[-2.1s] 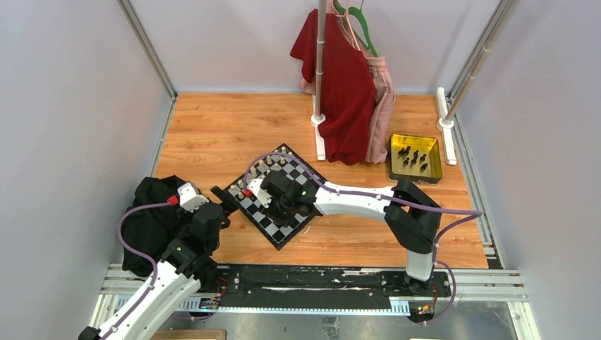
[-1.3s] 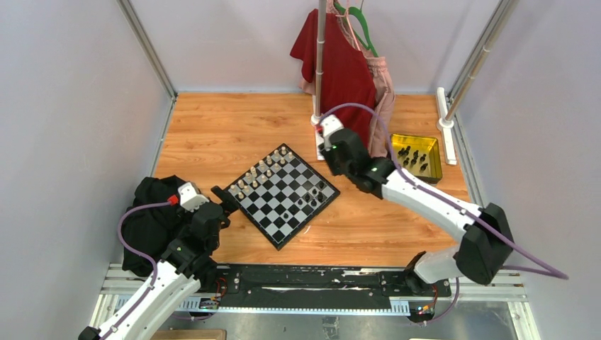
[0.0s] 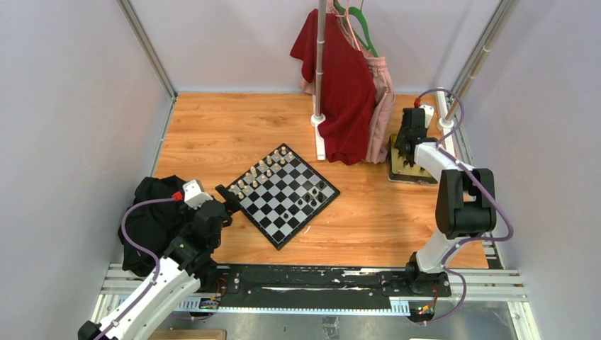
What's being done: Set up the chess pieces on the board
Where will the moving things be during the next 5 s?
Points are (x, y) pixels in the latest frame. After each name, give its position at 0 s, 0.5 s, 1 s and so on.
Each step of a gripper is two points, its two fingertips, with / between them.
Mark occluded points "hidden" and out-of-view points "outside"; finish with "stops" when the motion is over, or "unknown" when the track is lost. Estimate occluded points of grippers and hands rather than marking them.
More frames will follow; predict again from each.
robot's right gripper: (403, 143)/(411, 146) (404, 142)/(412, 144) (408, 144)/(416, 147) (409, 148)/(413, 150) (410, 148)/(412, 149) (412, 141)/(414, 142) (405, 136)/(407, 137) (361, 156)/(363, 156) (336, 183)/(339, 182) (318, 201)/(320, 200) (302, 206)/(304, 204)

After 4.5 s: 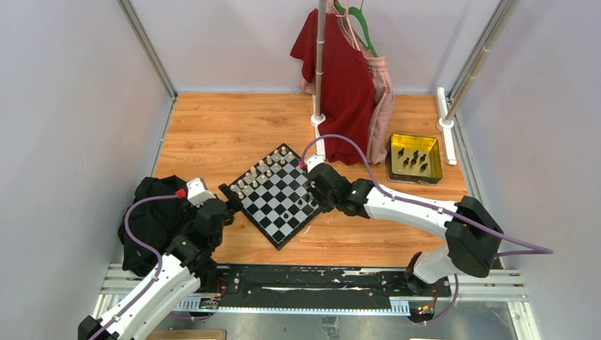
robot's right gripper: (320, 201)/(321, 199) (303, 206)/(304, 204) (298, 210)/(300, 209) (297, 212)/(299, 210) (295, 214)/(299, 210) (295, 213)/(300, 208) (307, 186)/(314, 181) (382, 153)/(391, 153) (399, 151)/(409, 154) (401, 142)/(410, 146) (400, 145)/(408, 148)

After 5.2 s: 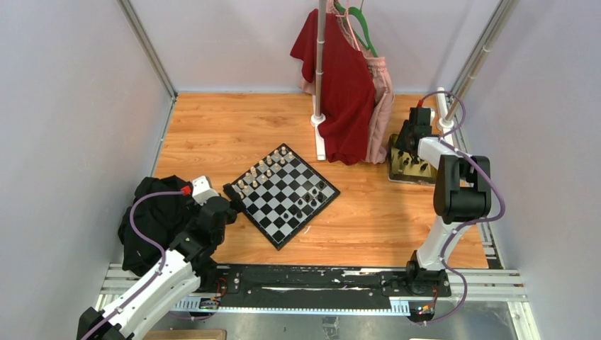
robot's right gripper: (400, 145)/(407, 148) (402, 148)/(404, 149) (403, 147)/(404, 148) (408, 137)/(410, 137) (367, 160)/(368, 160) (326, 200)/(327, 199) (304, 218)/(305, 217) (293, 220)/(294, 219) stops

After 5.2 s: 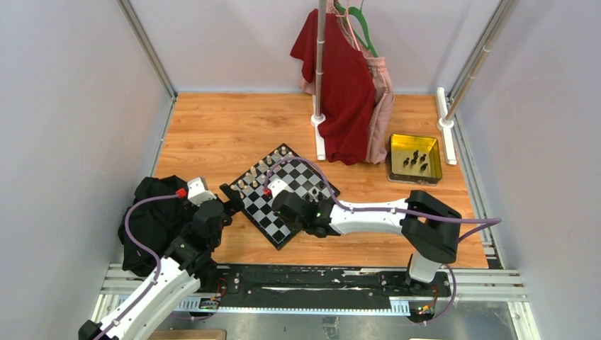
robot's right gripper: (287, 220)/(292, 216) (289, 203)/(294, 198) (364, 156)/(376, 155) (408, 162)/(420, 167) (413, 153)/(425, 159) (412, 150)/(423, 155) (412, 151)/(420, 154) (414, 156)/(417, 157) (416, 155)/(418, 156) (413, 143)/(415, 143) (365, 173)/(367, 173)

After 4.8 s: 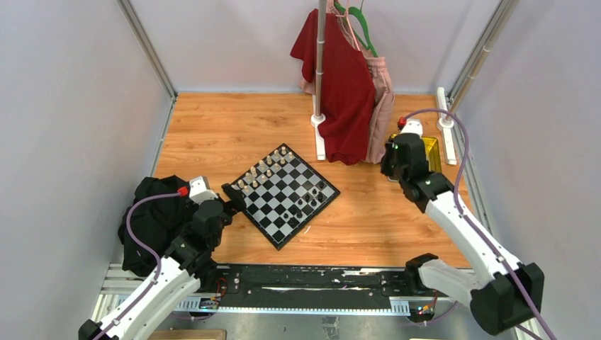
robot's right gripper: (385, 159)/(387, 159) (326, 202)/(328, 201) (301, 222)/(303, 221) (303, 216)/(305, 214) (306, 214)/(308, 212) (307, 214)/(309, 212) (307, 213)/(308, 211) (303, 216)/(305, 215) (293, 221)/(295, 219) (282, 230)/(284, 228) (280, 232)/(282, 230)

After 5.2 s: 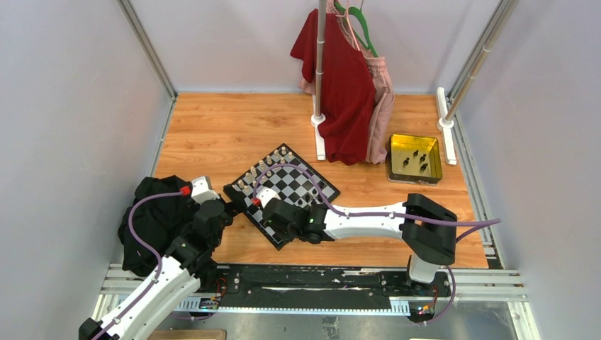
robot's right gripper: (279, 231)/(281, 229) (279, 232)/(282, 228) (279, 232)/(283, 227) (280, 230)/(285, 224) (281, 230)/(286, 225) (281, 231)/(286, 225) (280, 230)/(284, 226) (281, 230)/(282, 228) (281, 230)/(282, 228) (286, 228)/(288, 226) (304, 218)/(306, 217)

